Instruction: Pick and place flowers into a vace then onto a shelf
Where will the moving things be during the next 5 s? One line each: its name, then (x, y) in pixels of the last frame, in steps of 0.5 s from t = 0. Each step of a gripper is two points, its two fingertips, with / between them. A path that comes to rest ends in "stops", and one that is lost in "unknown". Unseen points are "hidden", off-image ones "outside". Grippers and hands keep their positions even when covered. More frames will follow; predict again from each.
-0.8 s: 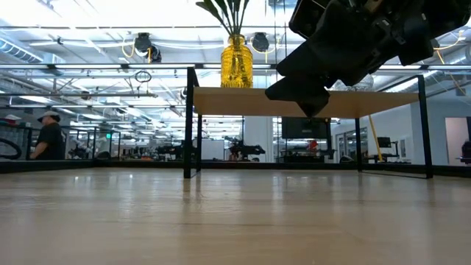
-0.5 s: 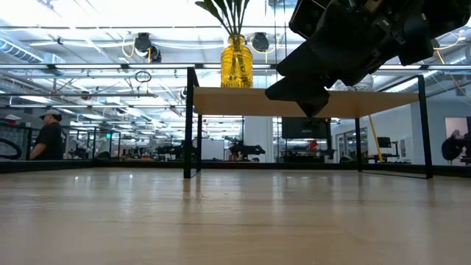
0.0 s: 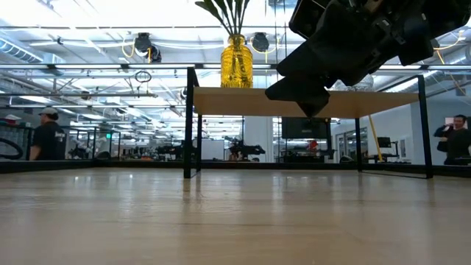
robot's left gripper: outside outside outside outside outside outside outside outside outside (91, 39)/(70, 22) (91, 43)/(70, 26)
robot's right gripper: (277, 79)/(268, 100) (276, 78)/(267, 100) outside outside outside outside outside/(408, 4) outside/(409, 4) outside outside outside

